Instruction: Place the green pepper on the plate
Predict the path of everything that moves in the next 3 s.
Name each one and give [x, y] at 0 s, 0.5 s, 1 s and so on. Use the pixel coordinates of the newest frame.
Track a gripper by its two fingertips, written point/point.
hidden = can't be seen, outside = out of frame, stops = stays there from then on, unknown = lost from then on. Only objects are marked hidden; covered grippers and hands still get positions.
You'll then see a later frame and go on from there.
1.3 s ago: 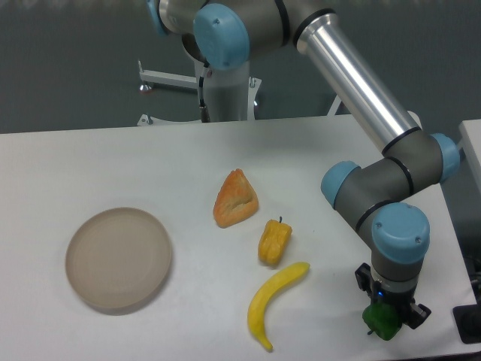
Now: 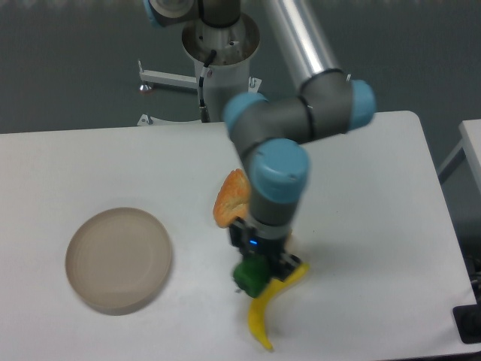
green pepper: [252, 275] [156, 259] [113, 251] [111, 255] [121, 257] [127, 259] [128, 261]
gripper: [266, 273]/[255, 265] [167, 254]/[155, 247] [117, 243]/[105, 236] [120, 249]/[109, 243] [133, 256]/[123, 250] [138, 258]/[119, 246] [145, 261]/[113, 238]

